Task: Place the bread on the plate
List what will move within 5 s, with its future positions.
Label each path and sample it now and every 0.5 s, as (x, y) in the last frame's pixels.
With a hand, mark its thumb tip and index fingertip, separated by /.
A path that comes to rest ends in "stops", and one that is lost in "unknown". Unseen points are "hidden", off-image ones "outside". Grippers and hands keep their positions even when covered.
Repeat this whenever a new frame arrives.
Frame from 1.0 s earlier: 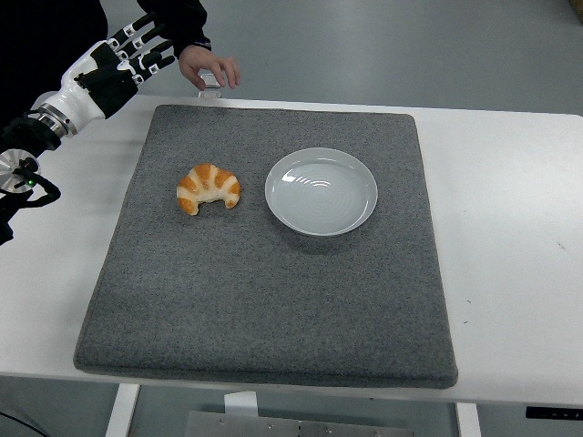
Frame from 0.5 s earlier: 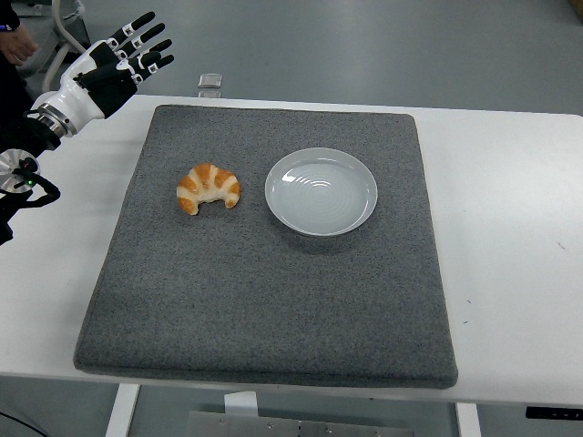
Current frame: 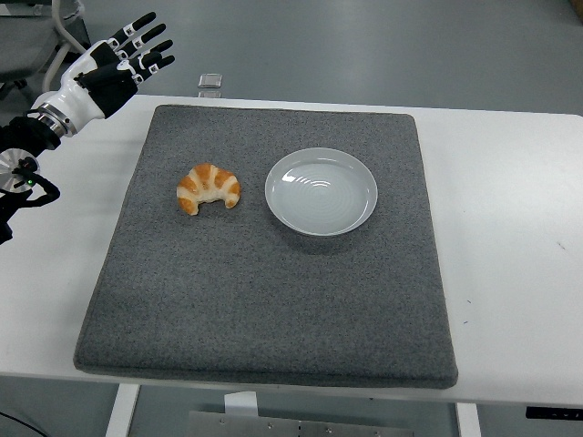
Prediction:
croissant: (209, 187) (209, 187) (209, 187) (209, 187) (209, 187) (209, 187) (209, 182) (205, 169) (173, 138) (112, 6) (282, 63)
white and black robot hand: (173, 58)/(155, 15) (176, 54)/(159, 10) (179, 35)/(172, 2) (176, 124)/(202, 55) (185, 186)/(210, 123) (208, 212)/(229, 148) (212, 202)/(229, 151) (213, 184)/(226, 156) (182, 153)/(195, 125) (119, 19)/(137, 3) (286, 82)/(311, 54)

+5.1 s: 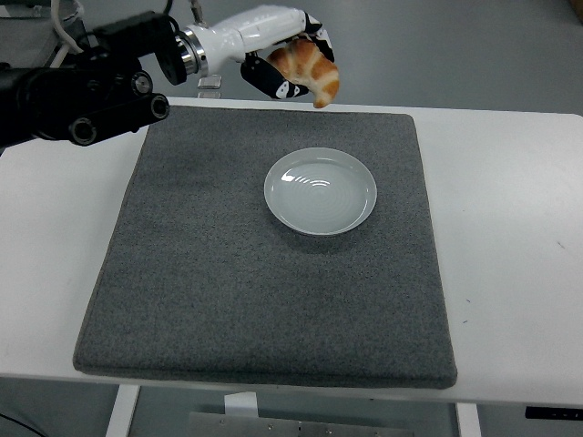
croissant: (303, 70) (316, 172) stops
white and black robot hand: (307, 90)/(333, 61) (322, 188)/(344, 164) (323, 196)/(343, 171) (321, 198)/(343, 162) (318, 201)/(346, 147) (339, 172)/(359, 101) (324, 77)/(331, 18) (234, 0)/(208, 0) (193, 3)/(164, 0) (188, 25)/(166, 3) (185, 54)/(165, 19)

